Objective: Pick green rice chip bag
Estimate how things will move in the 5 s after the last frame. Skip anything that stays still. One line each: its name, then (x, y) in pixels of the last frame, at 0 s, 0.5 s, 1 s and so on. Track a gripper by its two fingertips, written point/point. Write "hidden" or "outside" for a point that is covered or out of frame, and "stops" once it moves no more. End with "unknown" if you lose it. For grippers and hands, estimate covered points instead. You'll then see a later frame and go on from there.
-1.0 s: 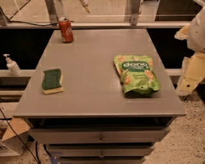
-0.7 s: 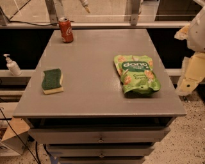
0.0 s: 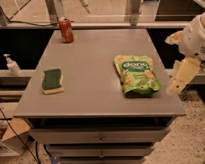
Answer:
green rice chip bag: (137, 75) (137, 75) (137, 75) (137, 75) (137, 75) (137, 74) (137, 73) (134, 68) (130, 65) (131, 56) (136, 39)
robot gripper: (169, 93)/(166, 41) (161, 93)/(161, 45) (159, 93)/(160, 46) (141, 93)/(147, 51) (128, 93)/(137, 58) (128, 92)/(138, 61) (127, 88)/(135, 62) (123, 74)/(128, 59) (120, 65)/(123, 57) (122, 55)/(125, 47) (128, 37)/(130, 29)

